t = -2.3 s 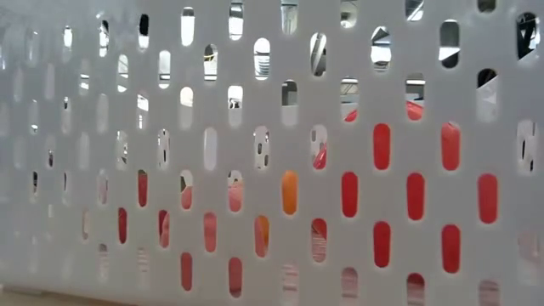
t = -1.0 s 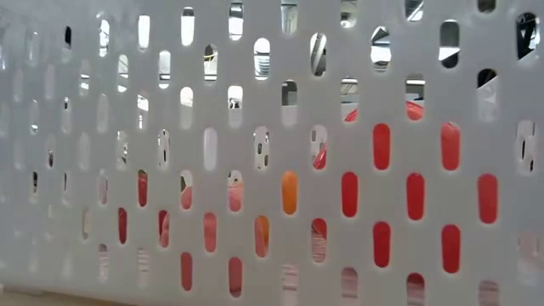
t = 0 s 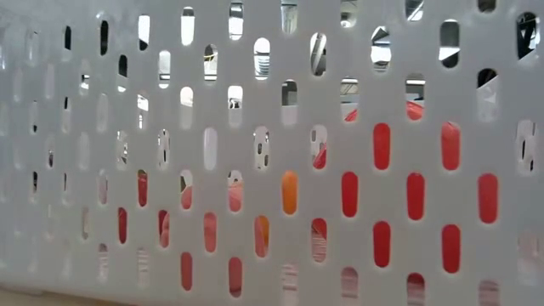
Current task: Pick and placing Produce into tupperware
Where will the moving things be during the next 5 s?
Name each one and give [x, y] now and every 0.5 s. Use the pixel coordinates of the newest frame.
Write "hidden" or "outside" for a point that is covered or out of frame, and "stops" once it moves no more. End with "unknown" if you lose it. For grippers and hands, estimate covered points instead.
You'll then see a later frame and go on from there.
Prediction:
pink toy fruit: hidden hidden hidden hidden hidden [90, 32] hidden hidden [155, 221] stops

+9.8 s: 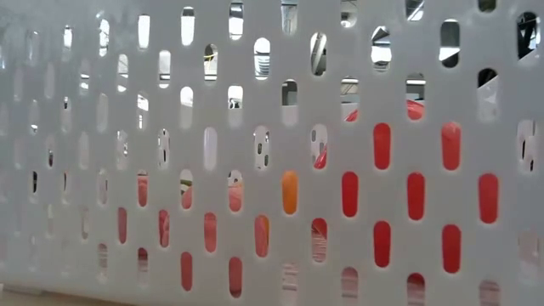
pink toy fruit: [155, 221] [155, 221] [153, 221] [90, 227] [53, 231] stops

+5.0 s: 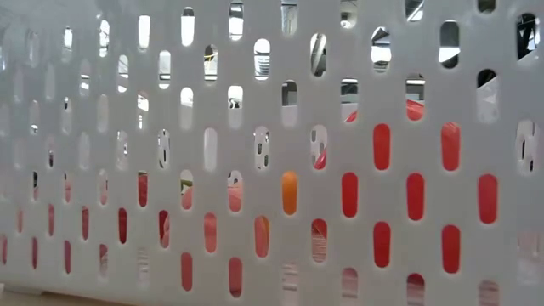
red textured toy fruit: hidden hidden hidden hidden hidden hidden hidden hidden hidden [236, 10] [221, 14]

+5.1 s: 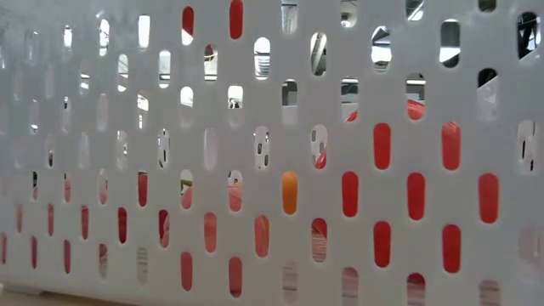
red textured toy fruit: [218, 15] [216, 69] [214, 123] [212, 177] stops

